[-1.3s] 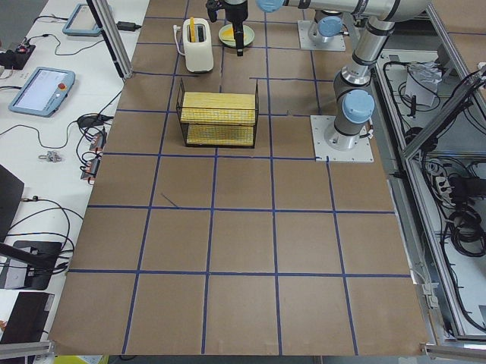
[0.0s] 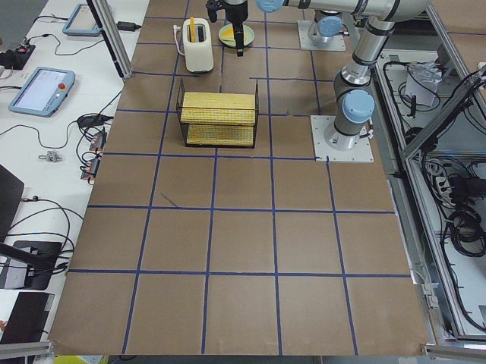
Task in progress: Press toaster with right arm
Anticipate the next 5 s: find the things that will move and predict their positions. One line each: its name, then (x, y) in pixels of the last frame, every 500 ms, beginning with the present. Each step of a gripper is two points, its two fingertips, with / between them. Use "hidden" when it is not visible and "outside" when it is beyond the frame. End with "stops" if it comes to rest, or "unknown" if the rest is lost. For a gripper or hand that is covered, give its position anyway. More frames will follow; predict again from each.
left gripper: outside outside outside outside outside outside (196, 11)/(198, 11) (196, 16)/(199, 16) (197, 20)/(199, 20) stops

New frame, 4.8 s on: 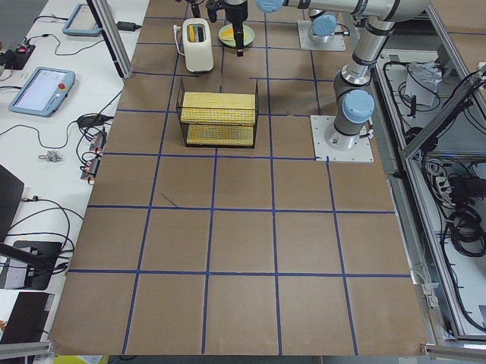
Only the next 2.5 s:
left gripper: (198, 26)/(200, 26) (195, 20)/(197, 20) (193, 17)/(195, 17) outside outside outside

